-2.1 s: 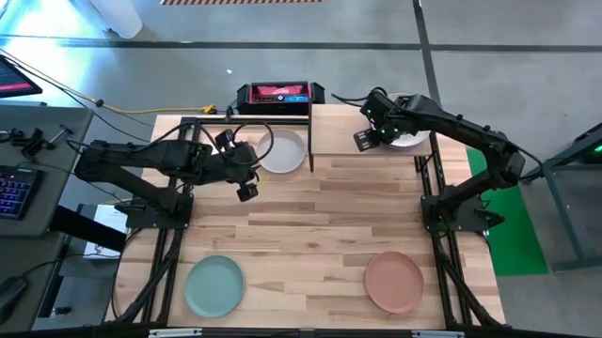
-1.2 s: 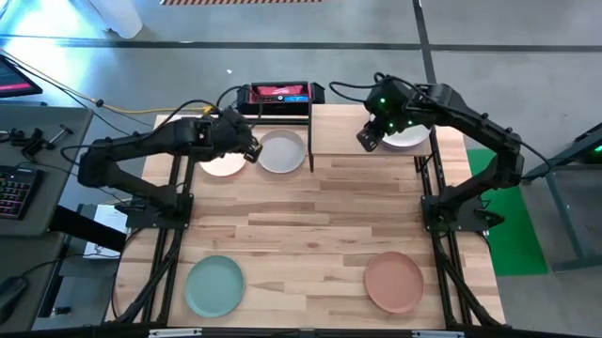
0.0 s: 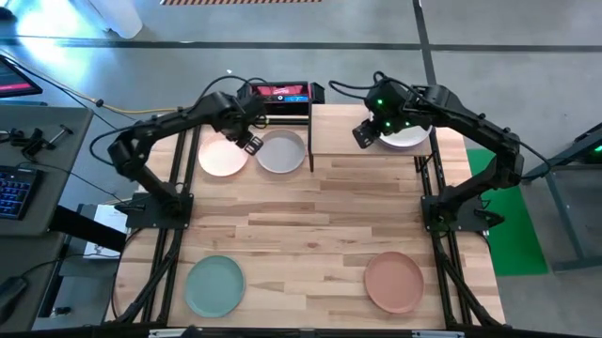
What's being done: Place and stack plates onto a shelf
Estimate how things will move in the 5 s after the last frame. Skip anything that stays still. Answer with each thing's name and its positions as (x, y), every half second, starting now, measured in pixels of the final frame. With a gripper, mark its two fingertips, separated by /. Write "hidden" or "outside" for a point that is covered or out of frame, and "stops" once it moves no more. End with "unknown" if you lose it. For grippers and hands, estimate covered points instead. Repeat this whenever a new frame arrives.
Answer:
light pink plate: (223, 155) (223, 155) (223, 155) (223, 155) (223, 155) (223, 155) (223, 155) (221, 154) (217, 155) (220, 146) (224, 120)
robot's left gripper: (237, 137)/(242, 141) (237, 148)/(242, 153) (233, 165)/(238, 168) (233, 170)/(238, 174) (236, 168)/(240, 172) (235, 169)/(239, 173) (236, 169)/(240, 173) (236, 169)/(237, 170) (234, 171)/(234, 171) (236, 159)/(236, 159) (236, 143)/(236, 143)

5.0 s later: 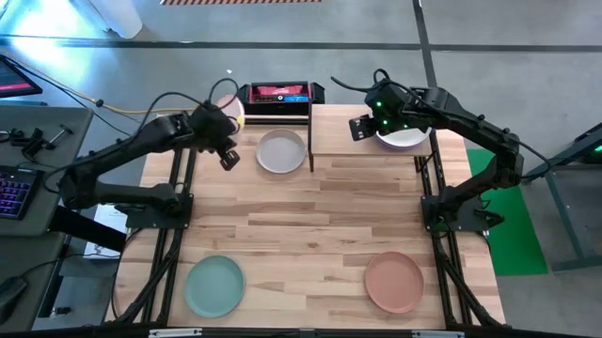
light pink plate: (224, 120) (257, 106) (290, 93) (316, 91) (332, 107) (344, 120) (344, 120) (343, 120) (345, 121) stops
robot's left gripper: (236, 143)/(236, 143) (252, 113)/(252, 113) (284, 105)/(284, 105) (315, 124)/(315, 124) (322, 140)/(322, 140) (323, 142)/(323, 142) (323, 143)/(323, 143) (323, 143)/(323, 143) (323, 142)/(323, 142) (323, 138)/(321, 144) (314, 122)/(314, 130)
robot's right gripper: (359, 128)/(367, 125) (360, 126)/(368, 124) (374, 104)/(384, 103) (392, 97)/(402, 97) (392, 103)/(402, 103) (376, 101)/(385, 102) (365, 109)/(374, 109) (364, 116)/(372, 116) (368, 116)/(368, 116) (374, 116)/(374, 116) (377, 108)/(377, 108)

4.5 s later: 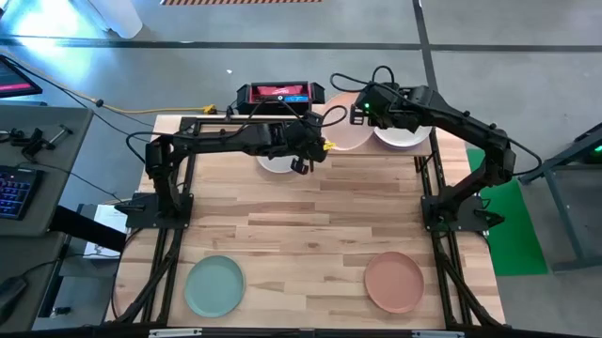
robot's left gripper: (323, 138)/(321, 144) (314, 122)/(314, 130) (292, 105)/(295, 112) (278, 93)/(283, 100) (276, 95)/(281, 101) (276, 95)/(281, 101) (276, 95)/(281, 101) (269, 105)/(273, 112) (263, 133)/(265, 139) (264, 147)/(266, 153) (264, 172)/(266, 178)
robot's right gripper: (374, 116)/(374, 116) (377, 108)/(377, 108) (376, 103)/(376, 103) (366, 100)/(366, 100) (357, 106)/(357, 106) (358, 110)/(358, 110) (358, 112)/(361, 110) (355, 111)/(358, 109) (347, 121)/(350, 119) (360, 176)/(362, 173) (371, 205)/(372, 200)

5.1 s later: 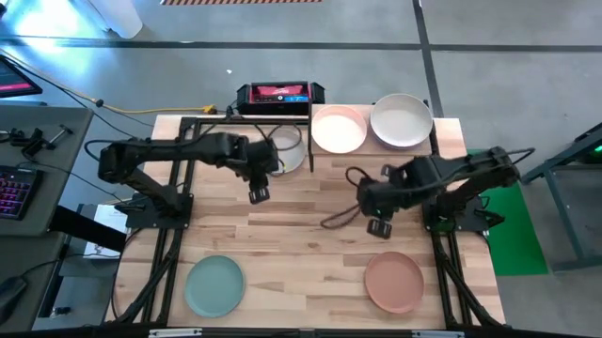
dusty rose plate: (394, 282) (394, 282) (394, 282) (394, 282) (394, 282) (394, 282) (392, 282) (387, 285) (378, 284) (370, 281) (354, 270)
robot's left gripper: (265, 177)/(267, 184) (265, 203)/(267, 210) (262, 219)/(264, 226) (256, 224)/(258, 231) (256, 225)/(258, 232) (256, 225)/(258, 232) (256, 225)/(258, 232) (256, 225)/(258, 232) (257, 224)/(258, 231) (258, 221)/(259, 228) (261, 209)/(263, 216)
robot's right gripper: (372, 210)/(373, 205) (381, 244)/(380, 239) (374, 262)/(371, 257) (384, 263)/(382, 258) (384, 262)/(382, 258) (382, 256)/(380, 251) (382, 256)/(381, 252) (382, 256)/(382, 256) (379, 253)/(379, 253) (378, 252)/(378, 252) (366, 247)/(366, 247)

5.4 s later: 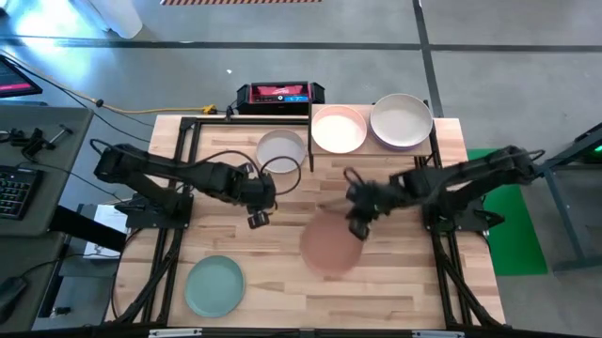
dusty rose plate: (331, 244) (330, 168) (340, 116) (340, 120) (340, 124) (340, 125) stops
robot's left gripper: (263, 193)/(265, 200) (257, 159)/(259, 166) (246, 139)/(249, 145) (243, 137)/(247, 143) (244, 137)/(247, 143) (244, 138)/(248, 144) (244, 138)/(248, 144) (244, 138)/(248, 144) (259, 139)/(260, 146) (267, 157)/(267, 163) (266, 166)/(265, 172)
robot's right gripper: (347, 218)/(347, 218) (351, 146)/(351, 146) (370, 106)/(370, 106) (364, 111)/(364, 111) (365, 114)/(365, 114) (365, 117)/(365, 117) (363, 117)/(366, 117) (360, 115)/(364, 115) (351, 113)/(355, 112) (353, 122)/(357, 120) (355, 124)/(359, 122)

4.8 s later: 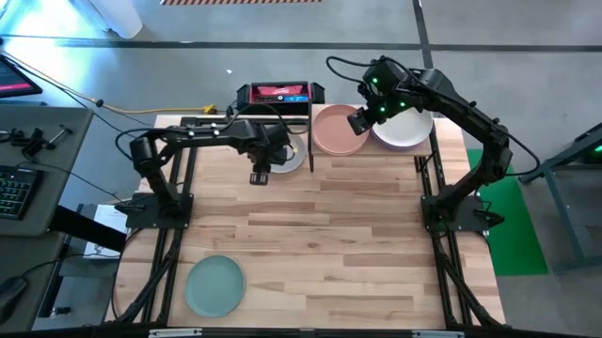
grey plate: (281, 151) (281, 151) (281, 151) (281, 151) (281, 151) (277, 148) (274, 143) (275, 132) (277, 121) (282, 121) (285, 128)
robot's left gripper: (268, 162)/(267, 168) (259, 171)/(257, 177) (264, 163)/(262, 169) (267, 164)/(265, 169) (267, 165)/(266, 170) (268, 166)/(266, 172) (263, 165)/(263, 165) (260, 152)/(260, 153) (258, 140)/(258, 141) (270, 145)/(270, 145) (271, 153)/(271, 153)
robot's right gripper: (354, 123)/(358, 121) (356, 125)/(360, 122) (355, 124)/(359, 122) (355, 124)/(359, 122) (354, 123)/(357, 120) (353, 123)/(357, 120) (353, 123)/(357, 120) (352, 121)/(358, 117) (338, 100)/(344, 97) (322, 110)/(329, 108) (315, 116)/(322, 114)

